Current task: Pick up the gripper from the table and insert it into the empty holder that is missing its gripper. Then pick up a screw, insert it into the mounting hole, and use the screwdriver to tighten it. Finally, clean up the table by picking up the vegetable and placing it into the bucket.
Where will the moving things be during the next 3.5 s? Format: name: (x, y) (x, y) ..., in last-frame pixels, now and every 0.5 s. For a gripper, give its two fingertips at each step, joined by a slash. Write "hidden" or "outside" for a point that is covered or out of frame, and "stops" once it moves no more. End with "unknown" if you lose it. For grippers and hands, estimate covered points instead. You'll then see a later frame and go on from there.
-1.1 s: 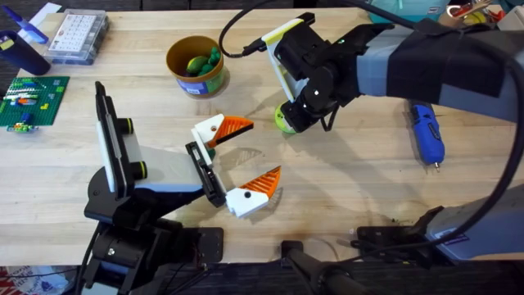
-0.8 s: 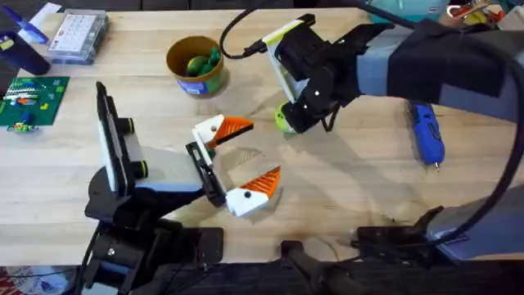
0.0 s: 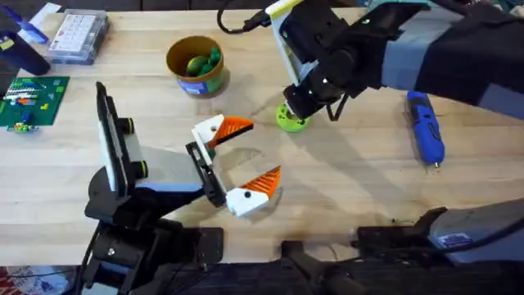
robot's right gripper: (297, 104)/(297, 104) (299, 107)/(337, 87) (313, 103)/(353, 87) (296, 121)/(319, 109) (297, 120)/(306, 115) (296, 124)/(301, 121) (298, 123)/(298, 123) (301, 124)/(301, 124)

